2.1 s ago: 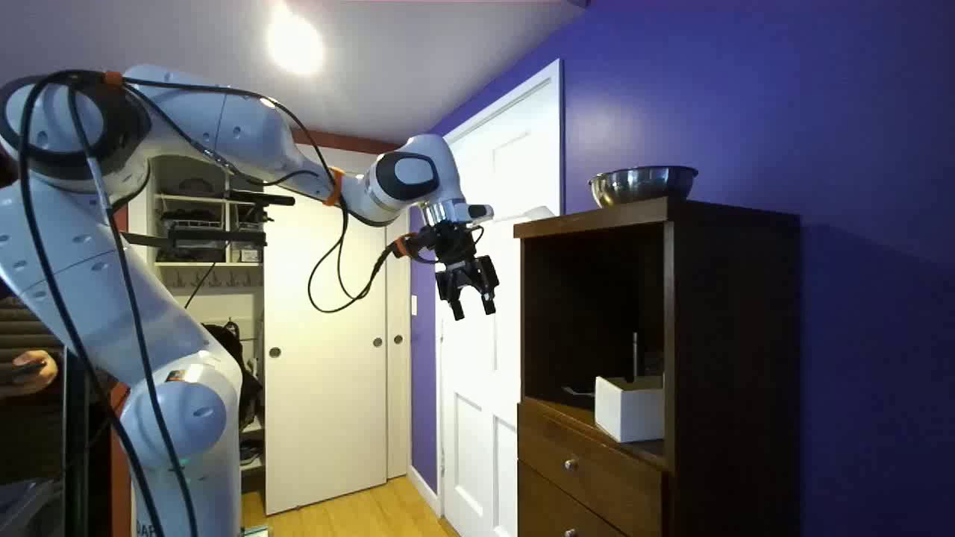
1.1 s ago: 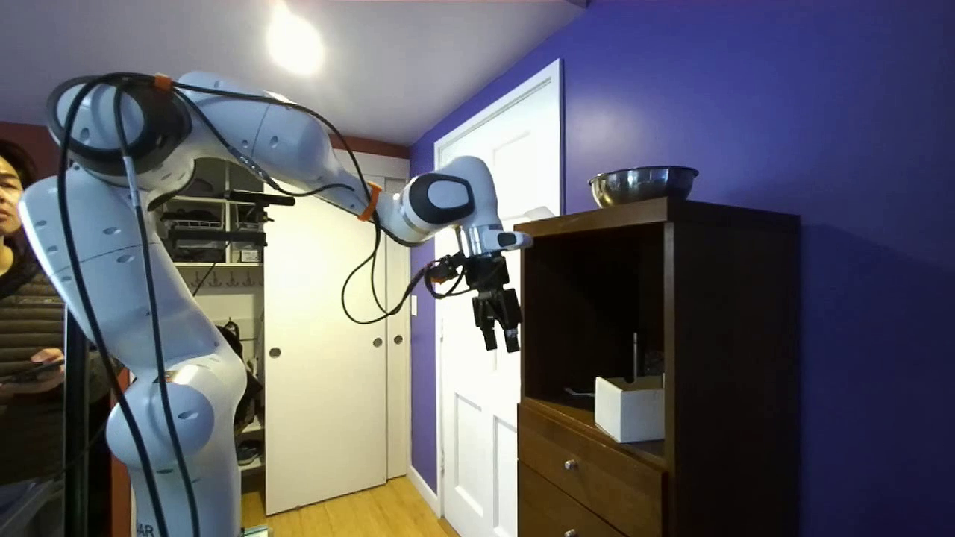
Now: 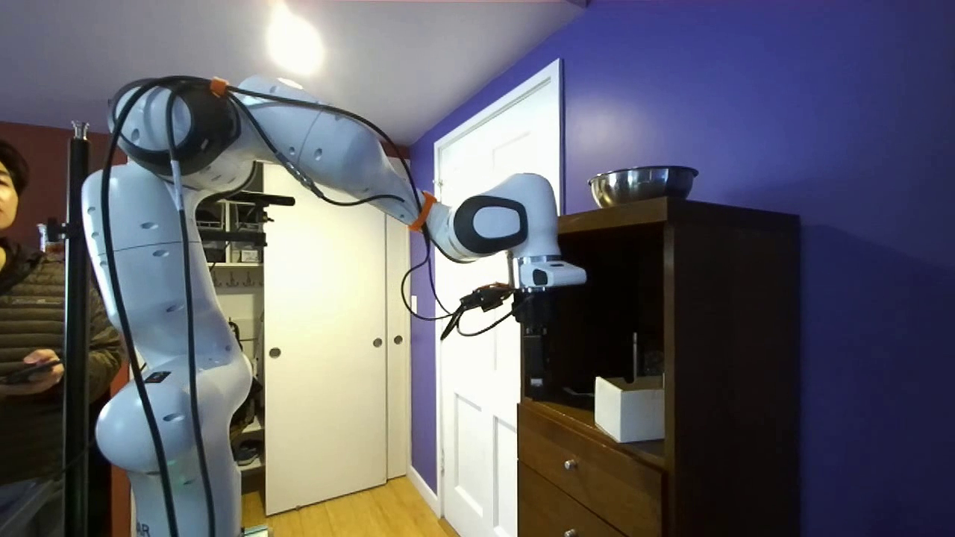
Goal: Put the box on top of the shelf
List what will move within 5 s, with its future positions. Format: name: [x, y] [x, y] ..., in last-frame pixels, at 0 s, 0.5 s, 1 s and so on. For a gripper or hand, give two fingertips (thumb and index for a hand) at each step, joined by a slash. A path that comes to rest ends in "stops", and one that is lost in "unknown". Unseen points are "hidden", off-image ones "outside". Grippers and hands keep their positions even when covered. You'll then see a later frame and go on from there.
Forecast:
white cardboard box: [637, 407] [637, 407] [637, 407] [637, 407] [637, 407] [630, 398] [618, 383] [607, 368] [593, 353] [579, 338] [584, 318]
gripper: [541, 400]/[548, 384] [541, 404]/[556, 387] [557, 402]/[581, 377] [577, 401]/[609, 370] [593, 415]/[620, 388] [610, 414]/[621, 404] [614, 415]/[620, 410] [589, 390]/[592, 384] [570, 401]/[572, 395] [575, 371]/[573, 366] [588, 313]/[585, 310]

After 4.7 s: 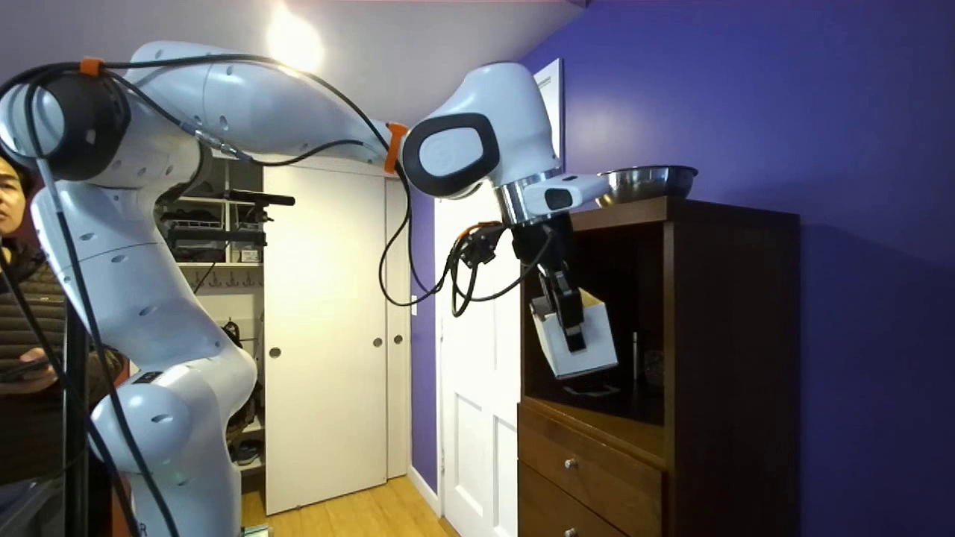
white cardboard box: [575, 333] [588, 310] [602, 288] [628, 260] [662, 230] [697, 151] [662, 99] [599, 89] [584, 117] [569, 160] [588, 178]
human hand: [21, 358]/[25, 374] [23, 357]/[28, 374] [26, 357]/[30, 374] [30, 357]/[36, 374] [36, 357]/[43, 373] [37, 355]/[44, 373] [40, 355]/[46, 372] [42, 355]/[46, 371] [44, 354]/[49, 370] [49, 352]/[53, 370] [52, 351]/[56, 369]
gripper: [578, 352]/[576, 348] [592, 294]/[588, 291] [599, 276]/[595, 275] [653, 290]/[650, 290] [658, 242]/[659, 240] [697, 167]/[701, 164] [658, 104]/[659, 102] [603, 91]/[600, 93] [592, 117]/[589, 120] [581, 162]/[577, 163] [600, 181]/[596, 182]

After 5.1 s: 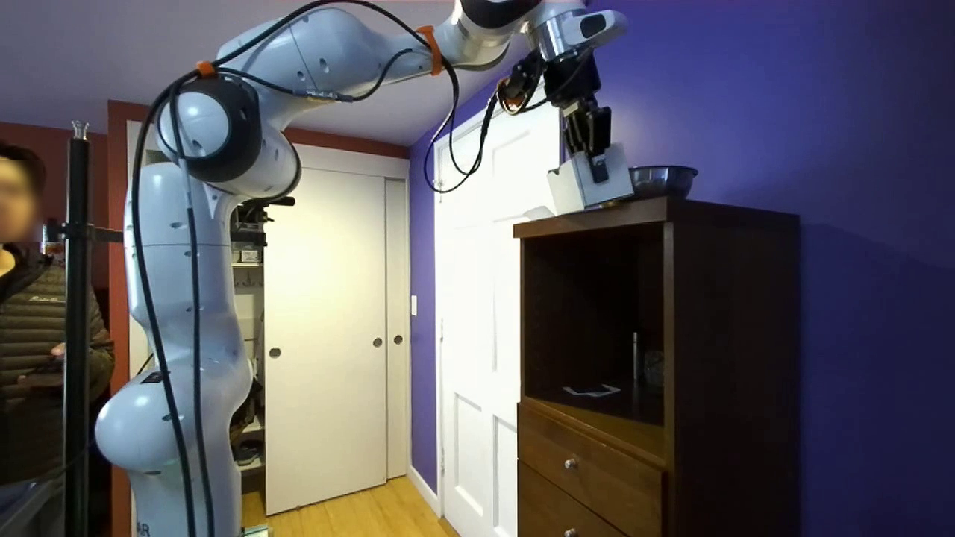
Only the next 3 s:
white cardboard box: [591, 180] [609, 177] [628, 173] [641, 174] stops
metal bowl: [643, 188] [660, 189] [676, 189] [687, 189] stops
human hand: [52, 351]/[57, 368] [53, 351]/[57, 368] [54, 351]/[58, 368] [51, 352]/[57, 368] [51, 352]/[57, 368] [41, 354]/[46, 371] [27, 357]/[31, 375]
gripper: [603, 182]/[599, 183] [618, 177]/[615, 178] [637, 171]/[633, 172] [648, 176]/[646, 177] [649, 174]/[642, 180] [638, 124]/[629, 135] [592, 77]/[572, 95]

